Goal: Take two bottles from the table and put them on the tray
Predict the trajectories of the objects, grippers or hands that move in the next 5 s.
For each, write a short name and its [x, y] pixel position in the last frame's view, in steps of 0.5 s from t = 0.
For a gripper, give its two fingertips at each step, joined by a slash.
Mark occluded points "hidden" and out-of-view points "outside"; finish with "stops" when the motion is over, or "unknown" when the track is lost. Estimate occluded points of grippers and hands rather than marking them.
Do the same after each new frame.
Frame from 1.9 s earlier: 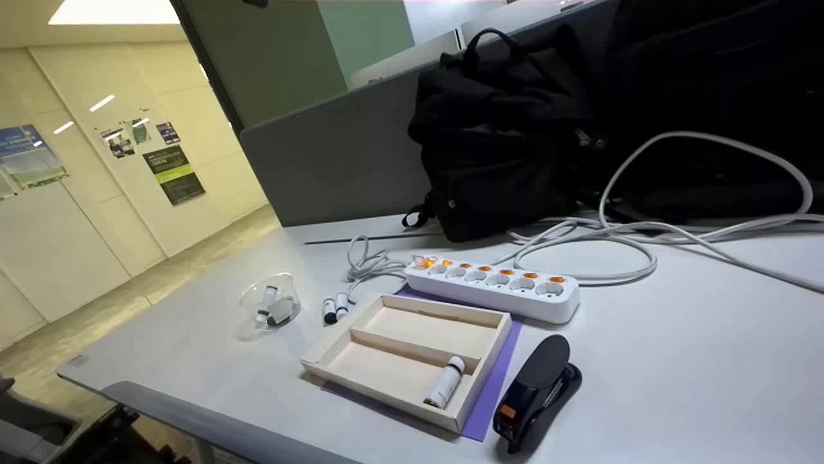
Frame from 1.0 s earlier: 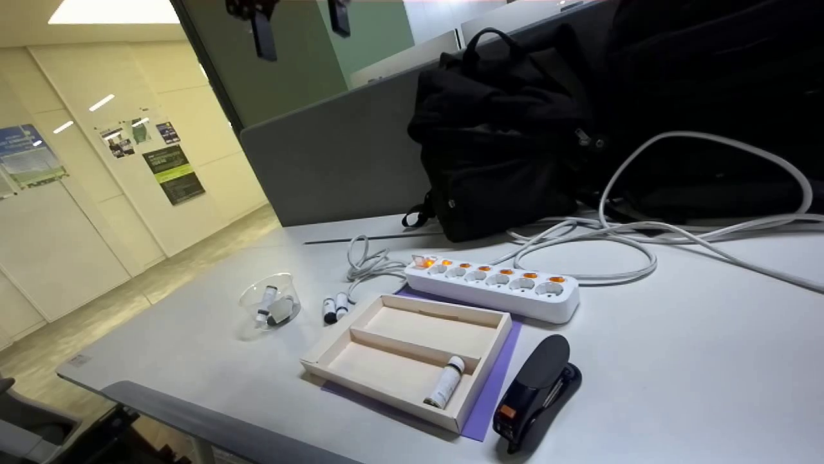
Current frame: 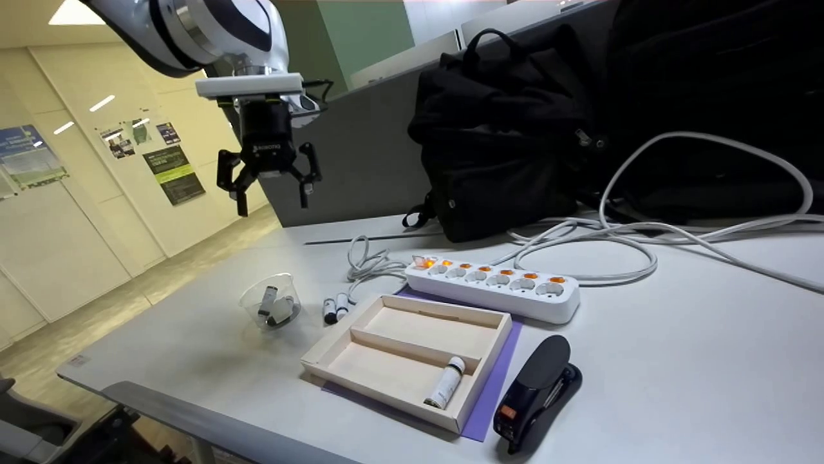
small white bottle with dark base: [330, 311] [330, 311] [330, 311] [330, 311] [326, 311] [322, 312] [319, 313] [316, 316] [318, 314] [311, 317] [310, 318]
gripper: [303, 209]/[246, 216] [340, 224]/[292, 235] [348, 265]/[305, 276] [346, 288]/[304, 297] [350, 301]/[316, 308] [347, 298]/[327, 302] [338, 300]/[333, 301] [348, 302]/[321, 306] [346, 306]/[318, 310] [338, 309]/[327, 310] [340, 304]/[307, 307]

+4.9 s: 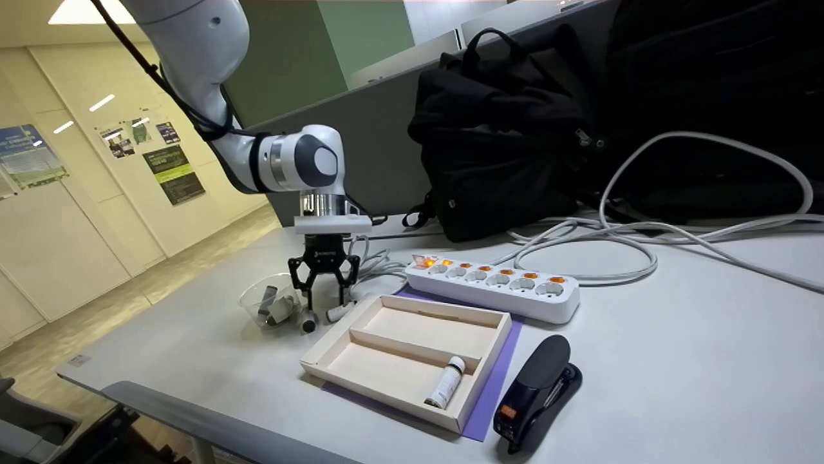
small white bottle with dark base: [308, 318] [315, 316] [321, 313] [323, 313] [324, 314] [317, 306] [315, 290] [309, 312] [325, 349] [348, 362] [372, 361]
gripper: [341, 306]/[313, 309] [338, 300]/[295, 302] [329, 307]/[293, 311] [329, 312]/[314, 315] [332, 313]/[318, 316] [325, 307]/[311, 308] [327, 287]/[312, 285] [318, 312]/[302, 306] [342, 357]/[326, 350] [362, 366]/[346, 358] [389, 363]/[373, 354]

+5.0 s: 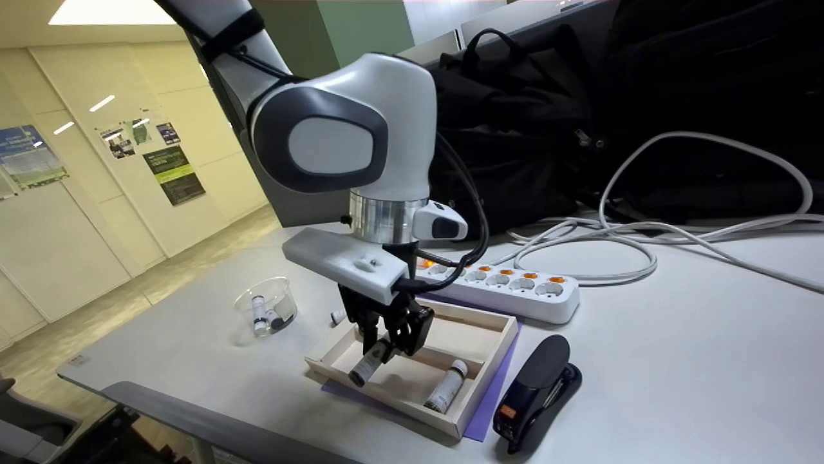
small white bottle with dark base: [372, 361] [396, 365] [405, 372] [413, 375] [421, 361] [424, 345] [409, 353] [408, 362] [407, 370] stops
gripper: [389, 363]/[373, 354] [415, 367]/[398, 358] [428, 377]/[411, 367] [433, 377]/[415, 366] [445, 366]/[426, 355] [446, 342]/[428, 332] [428, 357]/[411, 348] [418, 371]/[401, 361] [427, 346]/[385, 325] [385, 253]/[340, 233] [337, 245]/[306, 220]

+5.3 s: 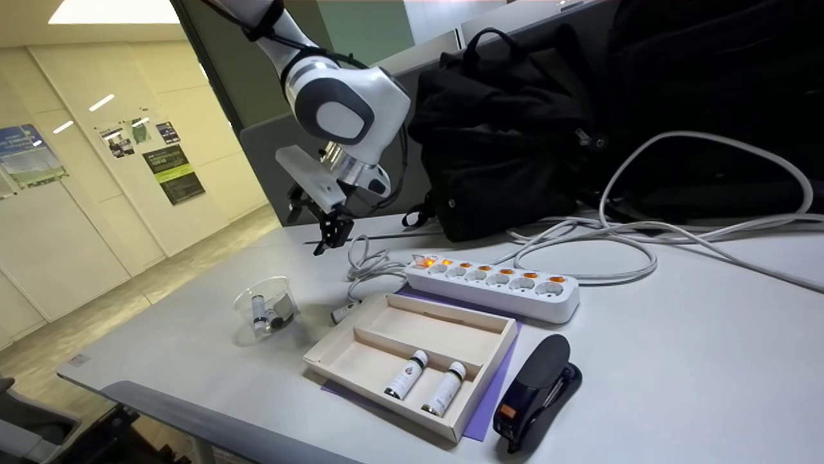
gripper: [318, 254]/[293, 225] [320, 254]/[294, 225] [338, 257]/[316, 228] [347, 275]/[334, 247] [348, 286]/[339, 263] [343, 294]/[333, 274] [336, 310]/[326, 289] [336, 319]/[325, 297] [340, 323]/[328, 301] [345, 321]/[335, 305] [339, 315]/[335, 309]

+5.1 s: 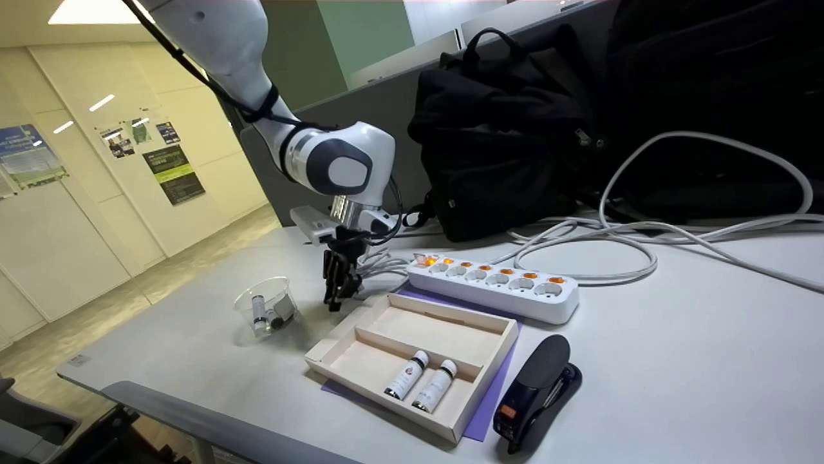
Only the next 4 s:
small white bottle with white cap: [337, 300] [333, 303] [329, 306] [329, 312] [346, 333] [362, 353] [372, 360] [378, 361] [381, 361]
gripper: [335, 312]/[330, 305] [309, 294]/[303, 287] [311, 302]/[304, 293] [326, 328]/[317, 319] [369, 355]/[356, 348] [365, 374]/[350, 366] [369, 382]/[354, 374] [377, 380]/[362, 373] [381, 381]/[363, 373]

